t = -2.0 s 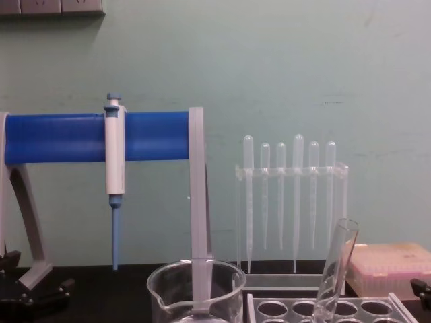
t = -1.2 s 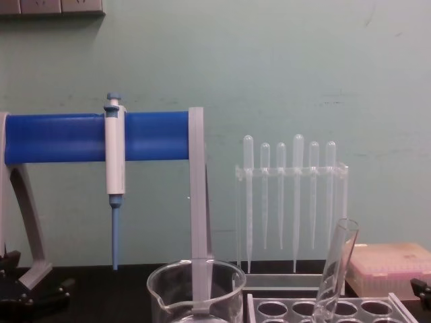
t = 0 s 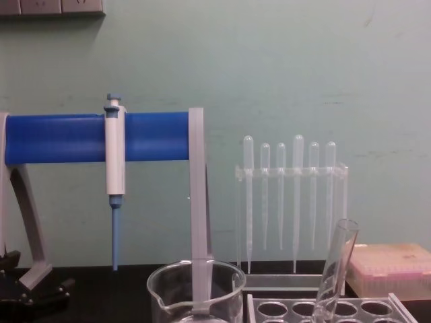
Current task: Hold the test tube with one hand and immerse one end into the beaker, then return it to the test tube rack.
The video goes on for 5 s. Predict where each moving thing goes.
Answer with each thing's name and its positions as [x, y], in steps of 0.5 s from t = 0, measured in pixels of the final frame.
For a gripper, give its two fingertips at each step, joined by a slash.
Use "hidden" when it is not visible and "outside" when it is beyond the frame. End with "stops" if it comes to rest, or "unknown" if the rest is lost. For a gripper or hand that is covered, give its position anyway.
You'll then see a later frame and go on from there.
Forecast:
glass test tube with liquid: [327, 302] [327, 302] [327, 302] [327, 302] [327, 302] [328, 298] [329, 277] [331, 256] [333, 210] [332, 192] [331, 180]
robot's right gripper: outside outside [354, 292]/[400, 257] [305, 286]/[352, 254] [307, 284]/[349, 255] [318, 275]/[340, 261] [326, 272]/[337, 265] [328, 224]/[337, 217] [329, 177]/[337, 171] [328, 137]/[336, 133] [326, 136]/[334, 133]

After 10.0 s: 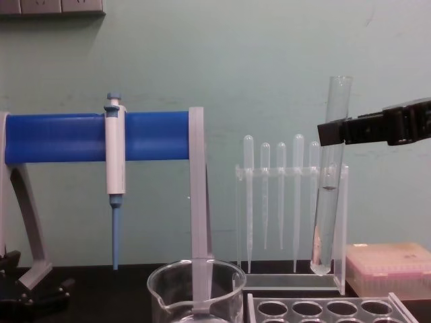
glass test tube with liquid: [331, 176] [331, 176] [331, 176] [331, 176] [272, 172] [213, 169] [200, 231] [200, 273] [202, 285] stops
robot's right gripper: [327, 137]/[335, 133] [327, 137]/[335, 133] [327, 137]/[335, 133] [327, 137]/[335, 133] [275, 109]/[283, 106] [208, 129]/[218, 125] [193, 196]/[202, 190] [192, 242]/[201, 235] [194, 255]/[203, 247] stops

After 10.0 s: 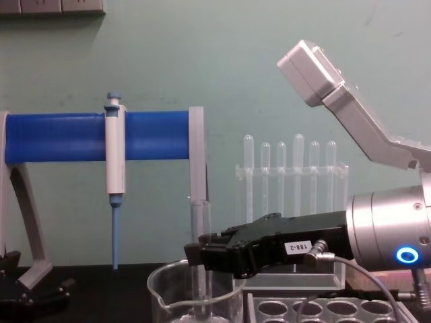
glass test tube with liquid: [202, 285] [202, 285] [202, 285] [202, 285] [202, 274] [201, 256] [201, 170] [294, 147] [334, 213] [328, 230] [322, 248]
robot's right gripper: [194, 255]/[203, 247] [194, 255]/[203, 247] [194, 255]/[203, 247] [194, 255]/[203, 247] [194, 255]/[203, 247] [194, 224]/[204, 217] [195, 133]/[205, 128] [292, 108]/[300, 104] [331, 174]/[339, 168] [321, 189]/[329, 183] [315, 205]/[324, 198]

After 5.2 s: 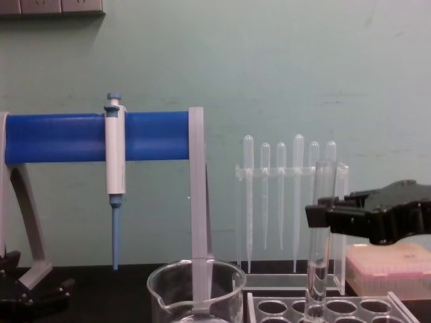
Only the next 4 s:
glass test tube with liquid: [319, 255] [317, 271] [315, 285] [320, 293] [322, 301] stops
robot's right gripper: [314, 217]/[322, 210] [308, 246]/[316, 239] [308, 255]/[317, 247] [305, 256]/[318, 244] [292, 235]/[322, 209] [343, 137]/[394, 115] [430, 205]/outside outside outside

